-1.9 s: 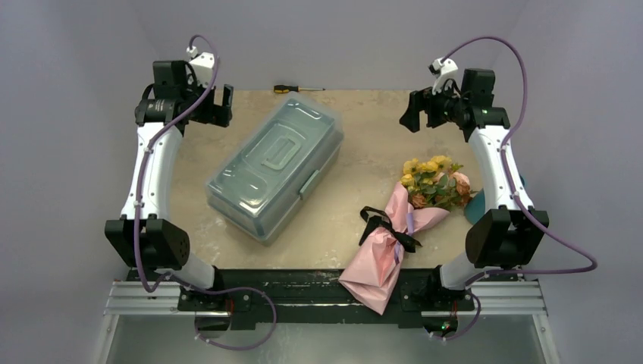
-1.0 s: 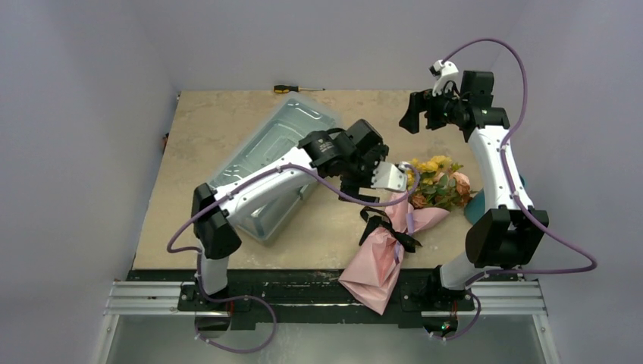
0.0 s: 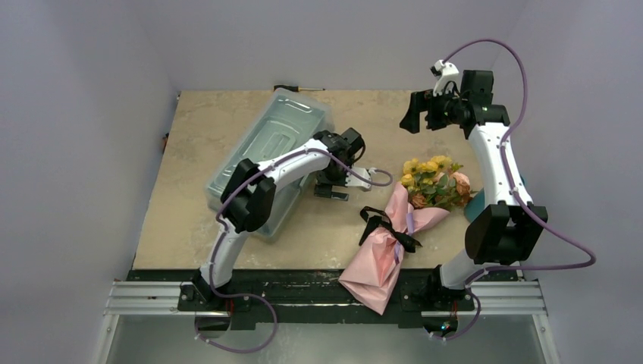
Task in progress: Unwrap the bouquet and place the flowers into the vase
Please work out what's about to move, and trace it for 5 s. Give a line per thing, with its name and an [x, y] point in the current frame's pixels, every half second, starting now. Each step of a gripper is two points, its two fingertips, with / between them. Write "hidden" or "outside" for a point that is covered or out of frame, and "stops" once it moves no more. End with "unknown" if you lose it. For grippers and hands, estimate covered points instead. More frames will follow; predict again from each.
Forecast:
translucent plastic storage box: [269, 164] [229, 164] [184, 172] [165, 179] [158, 182] stops
flower bouquet in pink paper: [405, 227] [405, 227] [405, 227] [405, 227] [405, 227] [405, 227] [405, 227] [405, 227] [404, 217] [376, 192] [342, 181]
black ribbon: [389, 228] [389, 228] [389, 228] [389, 228] [389, 228] [389, 228] [389, 228] [389, 228] [388, 220] [366, 198] [335, 186]
robot's left gripper: [325, 170]/[320, 196] [283, 169]/[281, 195] [240, 172]/[240, 197] [219, 174]/[219, 200] [223, 170]/[219, 196] [308, 157]/[317, 176] [366, 176]/[378, 179] [391, 195]/[399, 197] [395, 192]/[395, 192] [359, 163]/[360, 163] [325, 157]/[326, 157]
robot's right gripper: [401, 124]/[425, 118] [400, 124]/[424, 118] [399, 127]/[422, 121] [400, 140]/[423, 131] [401, 143]/[423, 134] [407, 141]/[432, 132] [415, 132]/[443, 124] [416, 138]/[445, 130] [415, 141]/[444, 133] [410, 143]/[436, 135] [400, 156]/[422, 148]

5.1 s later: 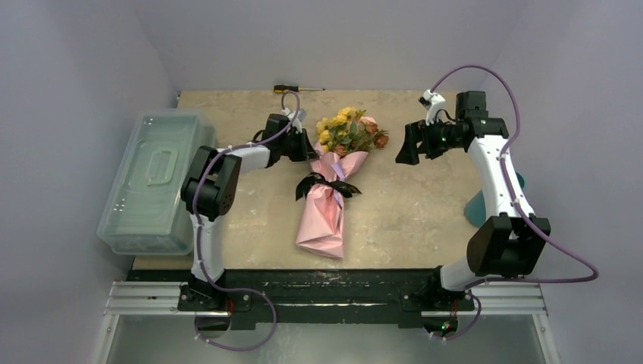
robot's left gripper: [318, 157]/[319, 157] [309, 164]/[320, 163] [298, 153]/[308, 165] [296, 160]/[304, 173] [296, 159]/[304, 174] [299, 162]/[307, 178] [299, 177]/[303, 192] [313, 184]/[314, 196] [321, 178]/[322, 186] stops
robot's right gripper: [397, 160]/[417, 152] [383, 174]/[396, 166] [364, 184]/[369, 177] [364, 191]/[367, 185] [359, 198]/[362, 191] [357, 199]/[358, 195] [359, 193]/[359, 192] stops

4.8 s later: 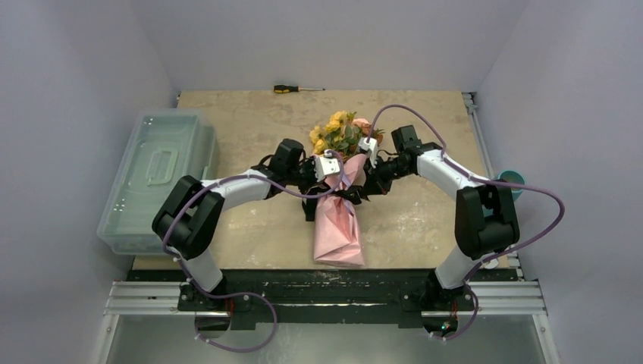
black ribbon: [332, 195] [331, 193] [332, 191] [332, 189] [330, 187] [329, 186] [329, 187] [327, 187] [336, 170] [349, 160] [357, 156]
robot's left gripper: [322, 181]/[323, 182] [318, 179]/[318, 179] [310, 176]/[311, 176] [297, 173]/[298, 174] [278, 160]/[279, 161] [266, 151]/[267, 152] stops
robot's right gripper: [361, 194]/[361, 194] [365, 195]/[365, 195] [376, 204]/[376, 204] [386, 208]/[386, 208] [388, 212]/[388, 212] [389, 213]/[389, 212] [392, 214]/[392, 213] [391, 185]/[391, 185] [397, 127]/[397, 126] [441, 84]/[442, 84] [468, 93]/[469, 93]

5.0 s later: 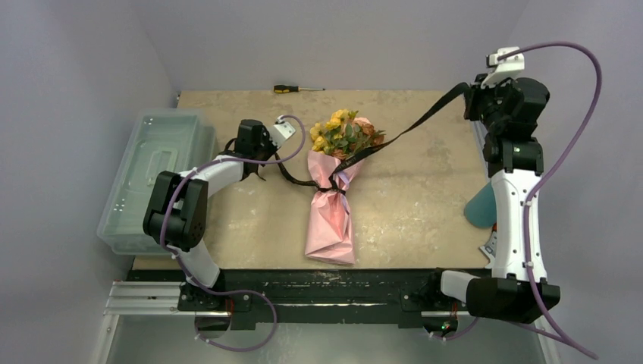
black ribbon: [357, 156] [343, 169] [335, 177] [335, 177] [335, 178] [334, 180] [337, 183] [344, 188] stops
robot's left gripper: [266, 149]/[267, 149] [271, 153]/[272, 155] [279, 146]/[287, 156] [283, 149]/[291, 160] [279, 148]/[291, 162] [274, 140]/[294, 160] [285, 145]/[300, 168] [306, 165]/[314, 187] [318, 178]/[320, 188] [324, 196]/[324, 204] [324, 199]/[324, 207]
robot's right gripper: [468, 92]/[469, 92] [444, 126]/[464, 123] [394, 149]/[409, 139] [368, 176]/[377, 168] [366, 177]/[366, 176] [385, 166]/[385, 166] [406, 185]/[407, 185] [386, 179]/[390, 173] [344, 179]/[347, 175] [331, 190]/[334, 186] [333, 192]/[336, 187]

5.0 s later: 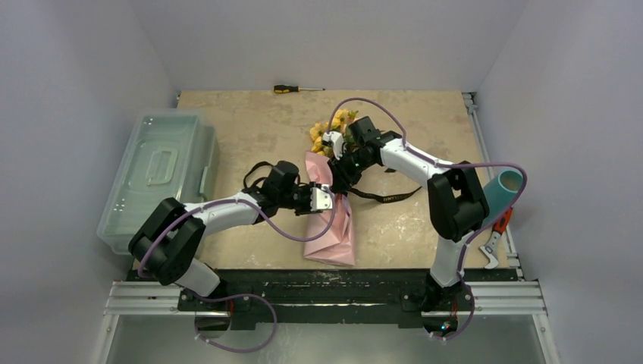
robot's left gripper: [324, 199]/[324, 207] [323, 201]/[323, 207] [322, 202]/[322, 208] [322, 202]/[322, 208] [322, 203]/[322, 209] [322, 203]/[321, 209] [321, 203]/[321, 209] [321, 205]/[321, 208] [323, 202]/[323, 206] [339, 188]/[339, 194] [340, 191]/[340, 197]
robot's right gripper: [333, 192]/[336, 188] [336, 191]/[337, 190] [344, 186]/[345, 184] [338, 179]/[341, 174] [332, 187]/[334, 184] [333, 188]/[335, 185] [333, 189]/[334, 187] [340, 184]/[341, 184] stops

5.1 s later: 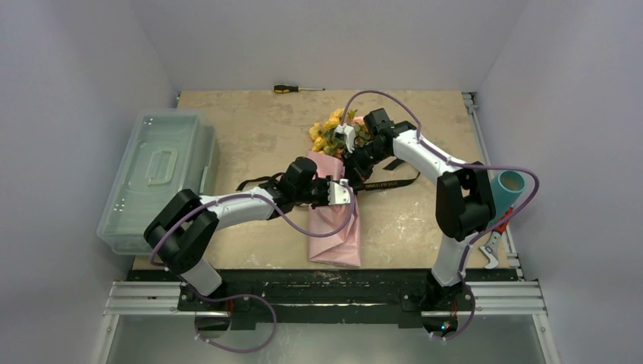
robot's left gripper: [339, 193]/[339, 195] [325, 186]/[325, 187] [298, 185]/[299, 186] [303, 186]/[306, 196] [330, 190]/[331, 201] [334, 193]/[334, 205] [336, 196]/[336, 206] [336, 196]/[336, 205] [338, 198]/[338, 201] [330, 190]/[330, 191] [303, 175]/[303, 176]
robot's right gripper: [343, 187]/[344, 187] [354, 187]/[354, 187] [364, 191]/[365, 191] [367, 192]/[371, 187] [348, 187]/[352, 181] [341, 186]/[341, 186] [340, 188]/[341, 187] [341, 192]/[341, 192] [340, 192]/[340, 192] [355, 181]/[355, 180] [383, 187]/[384, 187]

